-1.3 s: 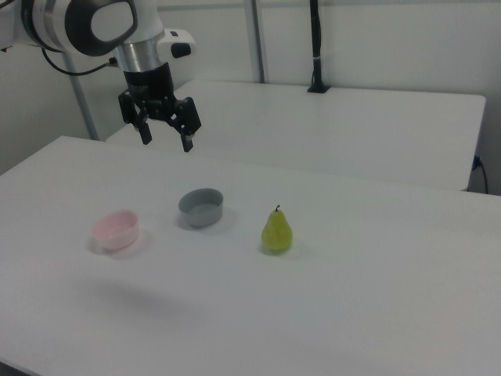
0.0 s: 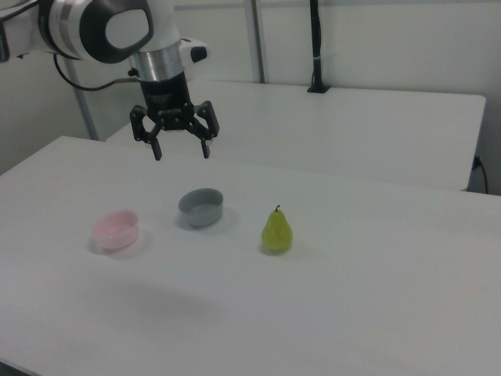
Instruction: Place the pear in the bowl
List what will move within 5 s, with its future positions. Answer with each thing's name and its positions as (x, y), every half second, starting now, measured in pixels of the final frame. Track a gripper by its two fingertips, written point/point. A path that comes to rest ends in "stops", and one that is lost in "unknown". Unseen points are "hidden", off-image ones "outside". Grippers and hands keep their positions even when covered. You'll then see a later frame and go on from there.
green pear: (277, 232) (277, 232) (277, 232) (277, 232) (276, 231) (276, 231) (259, 203) (242, 174) (205, 165) (162, 163) (119, 162)
gripper: (205, 156)/(161, 158) (247, 161)/(206, 165) (268, 184)/(232, 181) (281, 207)/(249, 202) (287, 224)/(256, 219) (287, 232)/(265, 228) (287, 222)/(268, 219) (262, 180)/(240, 176) (213, 146)/(190, 143) (155, 147)/(131, 145) (129, 161)/(106, 158)

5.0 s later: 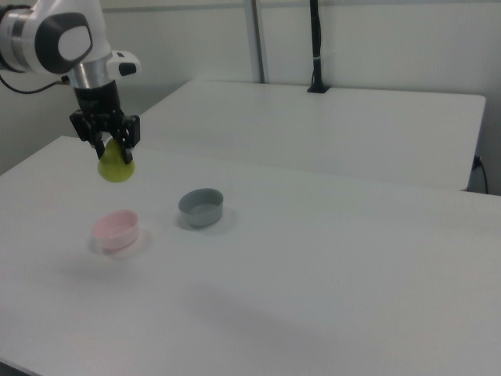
green pear: (116, 161) (103, 187) (104, 201) (109, 211) (115, 221) stops
gripper: (129, 162)/(105, 159) (114, 184)/(93, 181) (120, 210)/(101, 209) (126, 220)/(108, 219) (130, 217)/(102, 214) (131, 197)/(104, 194) (139, 177)/(113, 174) (146, 166)/(120, 159) (162, 161)/(130, 152) (177, 150)/(141, 143) (181, 148)/(141, 144)

